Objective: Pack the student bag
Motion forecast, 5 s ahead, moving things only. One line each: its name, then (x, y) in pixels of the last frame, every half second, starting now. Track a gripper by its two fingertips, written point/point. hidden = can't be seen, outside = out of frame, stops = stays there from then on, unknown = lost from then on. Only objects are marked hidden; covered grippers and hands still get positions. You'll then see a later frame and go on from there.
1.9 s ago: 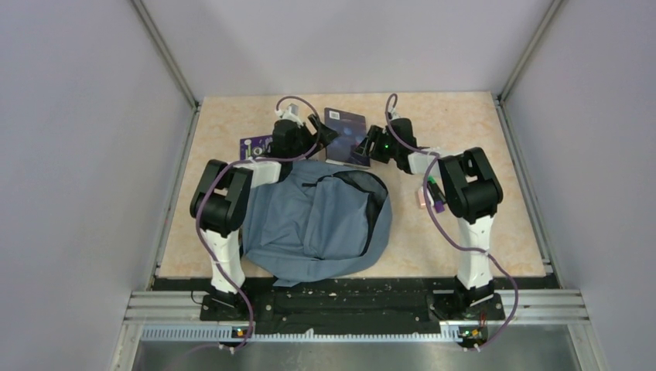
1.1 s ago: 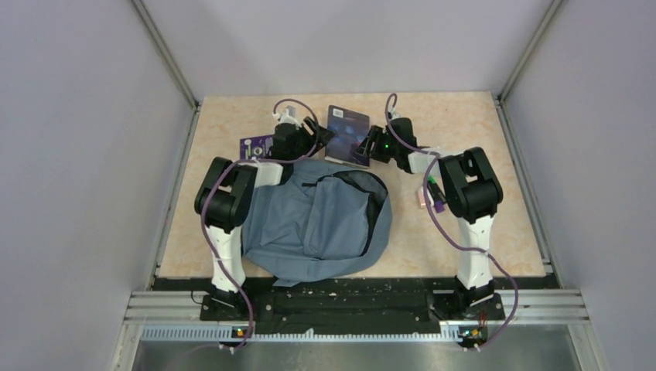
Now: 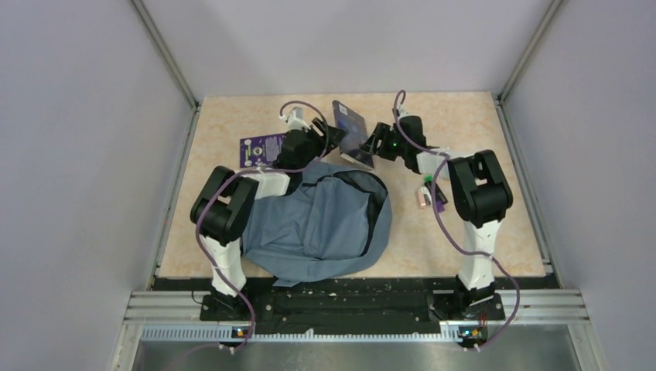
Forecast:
dark blue book: (353, 134) (337, 133) (338, 133) (338, 134) (335, 139) (334, 141) (335, 141) (336, 141) (350, 160) (355, 164) (359, 168)
robot's left gripper: (341, 139)/(350, 132) (375, 177)/(384, 174) (344, 158)/(364, 156) (329, 143)/(352, 137) (325, 137)/(349, 131) (325, 139)/(337, 137) (315, 142)/(320, 141) (322, 143)/(326, 143) (338, 167)/(340, 170) stops
robot's right gripper: (358, 150)/(369, 154) (340, 179)/(351, 178) (341, 179)/(352, 178) (341, 179)/(352, 178) (339, 178)/(349, 176) (337, 179)/(349, 176) (351, 162)/(366, 160) (367, 150)/(378, 145) (364, 172)/(367, 161) (362, 175)/(359, 164) (364, 169)/(363, 167)

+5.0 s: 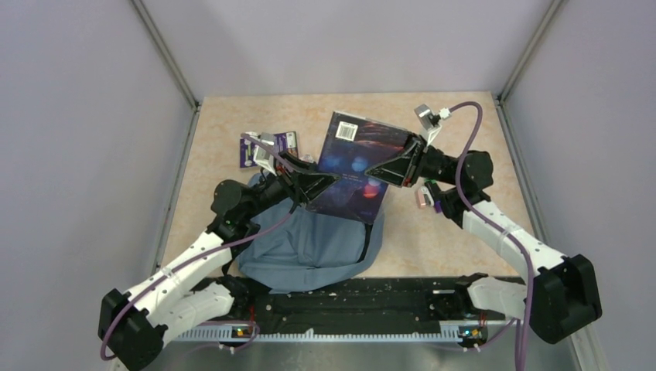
dark blue book: (360, 168) (391, 171) (423, 173) (420, 174) (392, 183) (367, 208) (345, 220) hidden hidden hidden hidden
robot's left gripper: (339, 170)/(340, 174) (335, 185)/(357, 195) (360, 201)/(390, 212) (351, 209)/(353, 210) (327, 191)/(327, 191) (313, 186)/(313, 186) (324, 186)/(324, 186) stops
robot's right gripper: (363, 169)/(362, 167) (384, 154)/(388, 153) (423, 170)/(428, 170) (422, 172)/(427, 172) (392, 180)/(395, 180) (370, 204)/(373, 205) (344, 216)/(347, 217) (318, 205)/(321, 206) (305, 208)/(313, 209) (323, 212)/(344, 206) (357, 198)/(384, 190)

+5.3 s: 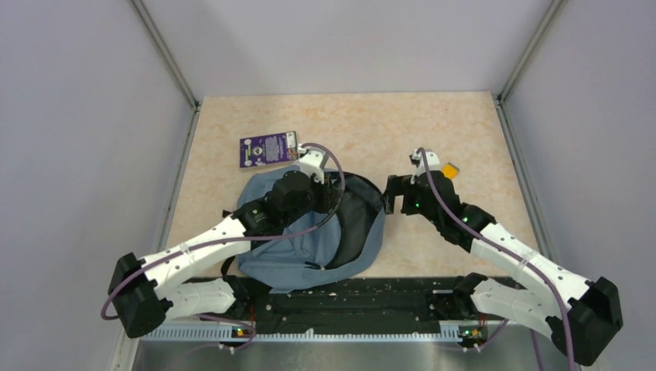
purple paperback book: (269, 150) (269, 150) (269, 150) (269, 150) (269, 150) (269, 150) (269, 150) (269, 150) (272, 148) (301, 142) (309, 138)
robot's left gripper: (333, 190)/(339, 192) (333, 174)/(357, 184) (283, 131)/(311, 128) (243, 149)/(265, 138) (245, 149)/(265, 138) (271, 147)/(291, 139) (286, 151)/(308, 145) (252, 147)/(274, 138) (240, 156)/(261, 145) (271, 152)/(289, 143) (281, 145)/(302, 138)
robot's right gripper: (382, 196)/(410, 192) (386, 200)/(414, 197) (389, 197)/(418, 195) (387, 198)/(415, 195) (385, 200)/(412, 197) (382, 201)/(409, 197) (379, 195)/(405, 192) (361, 168)/(387, 166) (352, 158)/(376, 154) (356, 157)/(380, 153) (363, 148)/(385, 147)

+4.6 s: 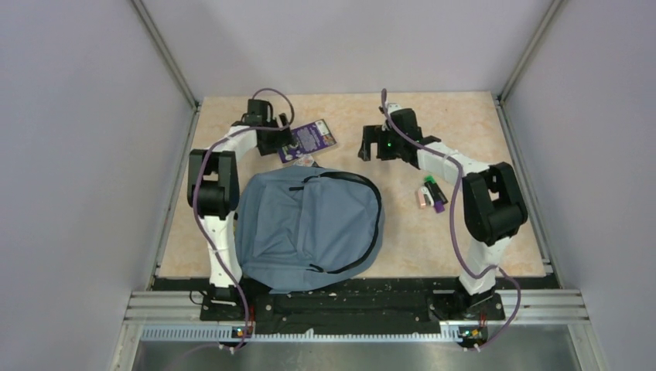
purple paperback book: (306, 140) (310, 138) (312, 136) (312, 136) (317, 134) (317, 134) (317, 134) (317, 135) (326, 136) (335, 136) (335, 136)
small clear and pink plastic item: (305, 162) (306, 162) (306, 162) (306, 162) (312, 163) (313, 163) (313, 163) (319, 165) (324, 167) stops
robot's left gripper: (278, 152)/(297, 144) (272, 139)/(293, 131) (252, 155)/(270, 143) (273, 158)/(292, 147) (306, 161)/(325, 154) (291, 124)/(313, 119) (283, 132)/(303, 127) (294, 135)/(314, 131) (312, 150)/(331, 146) (315, 132)/(336, 130) (310, 145)/(331, 142)
robot's right gripper: (360, 154)/(383, 152) (361, 148)/(382, 147) (349, 136)/(368, 137) (348, 141)/(366, 143) (368, 154)/(387, 158) (365, 142)/(383, 147) (358, 143)/(374, 150) (358, 145)/(374, 151) (364, 152)/(380, 159) (366, 151)/(380, 160) (359, 143)/(373, 150)

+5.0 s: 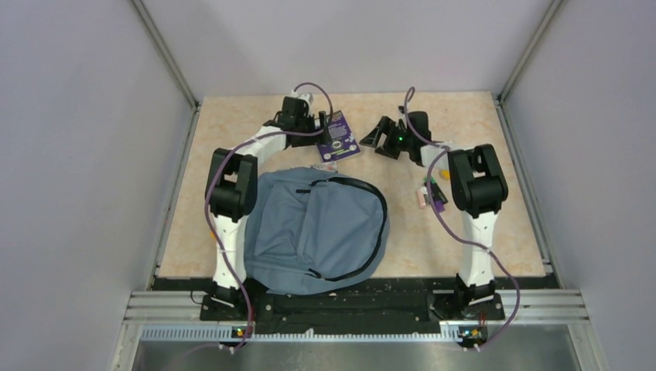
purple paperback book: (335, 136) (334, 137) (334, 140) (342, 143) (349, 143) (362, 140) (369, 121) (370, 121) (366, 124) (358, 132) (357, 142)
robot's left gripper: (310, 144)/(331, 141) (316, 145)/(335, 138) (317, 146)/(332, 141) (327, 149)/(341, 145) (331, 153)/(346, 150) (334, 143)/(355, 142) (335, 145)/(352, 143) (351, 140)/(363, 139) (366, 143)/(368, 143) (359, 150)/(361, 150) (346, 153)/(348, 154)
robot's right gripper: (360, 144)/(373, 151) (345, 140)/(353, 143) (346, 147)/(351, 149) (353, 154)/(359, 155) (363, 157)/(364, 157) (378, 148)/(378, 148) (387, 129)/(388, 129) (391, 137)/(391, 137) (387, 141)/(387, 141) (382, 144)/(386, 143) (378, 148)/(390, 144)

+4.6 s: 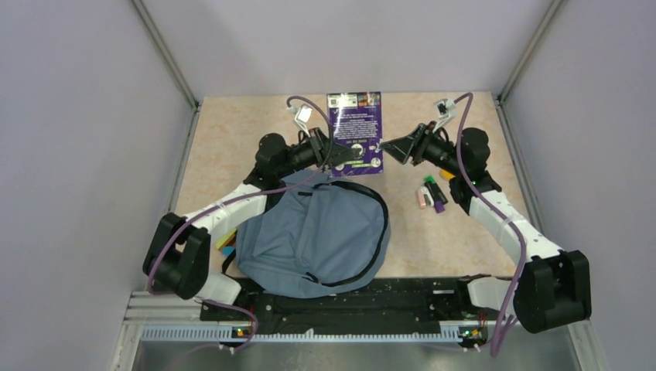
purple paperback book: (356, 134) (358, 144) (360, 153) (362, 163) (399, 169) (413, 186) (415, 190) (410, 192) (403, 197) (381, 219) (365, 218)
robot's left gripper: (357, 152)/(359, 152) (345, 155)/(347, 156) (357, 180)/(359, 183) (353, 172)/(360, 181) (348, 196)/(371, 214) (353, 233)/(376, 253) (361, 239)/(381, 254) (361, 231)/(361, 231) (339, 201)/(339, 201) stops
robot's right gripper: (381, 144)/(389, 141) (377, 148)/(387, 143) (361, 161)/(362, 151) (364, 156)/(365, 154) (404, 157)/(407, 156) (415, 180)/(419, 179) (416, 183)/(420, 183) (412, 181)/(416, 181) (408, 188)/(411, 188) (384, 210)/(386, 211) (367, 209)/(369, 211)

